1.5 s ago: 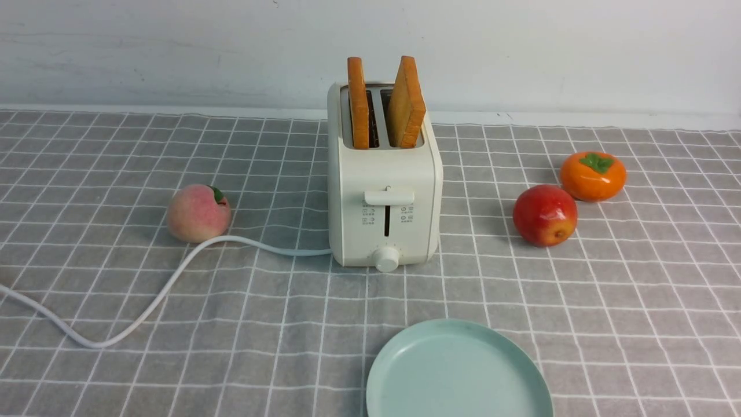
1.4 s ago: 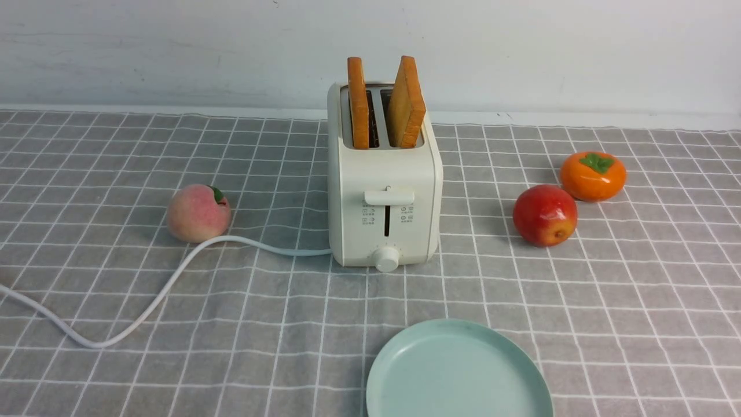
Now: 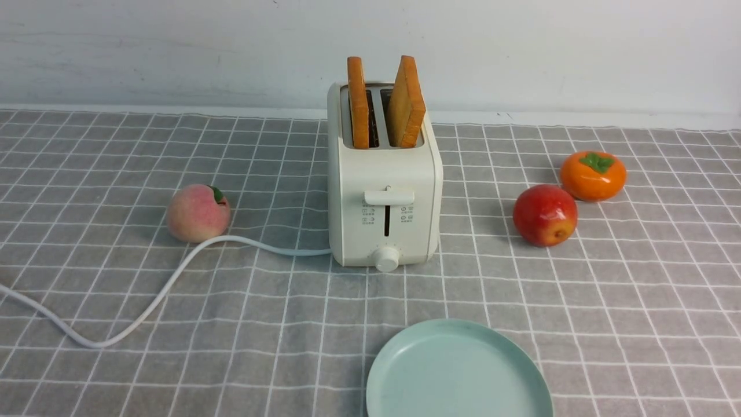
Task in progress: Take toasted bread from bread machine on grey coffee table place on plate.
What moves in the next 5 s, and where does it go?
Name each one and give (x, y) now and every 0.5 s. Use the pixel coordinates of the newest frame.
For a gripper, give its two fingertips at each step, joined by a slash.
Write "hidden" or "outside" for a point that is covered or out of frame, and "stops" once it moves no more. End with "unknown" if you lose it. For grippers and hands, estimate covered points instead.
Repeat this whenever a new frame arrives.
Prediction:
toasted bread slice: (406, 109) (406, 109) (406, 109) (406, 109) (406, 109) (409, 101) (577, 49) (485, 248) (439, 371) (458, 381) (457, 385)
robot's left gripper: outside outside (46, 292)/(79, 278) (94, 282)/(124, 271) (128, 291)/(157, 282) (128, 291)/(157, 282) (129, 291)/(158, 282) (137, 294)/(165, 284) (135, 305)/(164, 295) (187, 175)/(216, 158) (310, 103)/(345, 89)
robot's right gripper: outside outside (695, 170)/(725, 173) (504, 132)/(531, 136) (404, 78)/(441, 82) (410, 84)/(419, 86) (589, 2)/(601, 2) (443, 305)/(452, 305) (437, 340)/(455, 339) (535, 227)/(587, 225) (614, 232)/(654, 224)

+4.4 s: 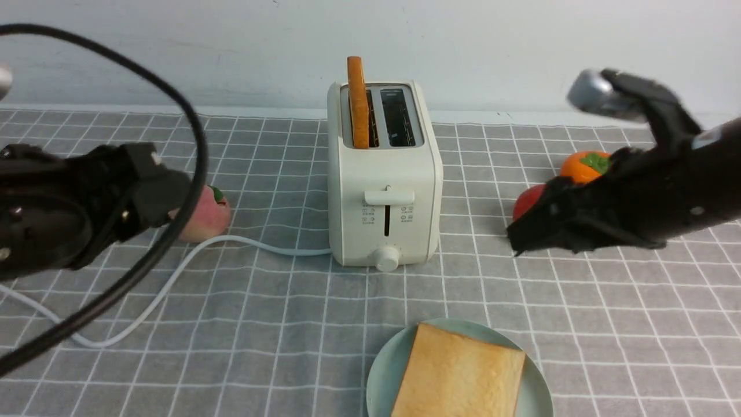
toasted bread slice: (359, 109) (359, 109) (359, 109) (348, 97) (382, 164) (454, 345) (424, 366) (418, 371) stops
robot's left gripper: (159, 212)/(187, 194) (296, 101)/(329, 87) (348, 113)/(391, 111) (339, 67)/(348, 67) (422, 133)/(433, 134) (435, 338)/(447, 336) (343, 253)/(401, 249) (233, 293)/(253, 292) outside outside outside
robot's right gripper: (503, 249)/(552, 245) (606, 231)/(646, 223) (636, 253)/(681, 244) (640, 254)/(685, 246) (648, 251)/(696, 241) (648, 249)/(696, 240) (662, 257)/(702, 246) (739, 250)/(739, 250) outside outside outside

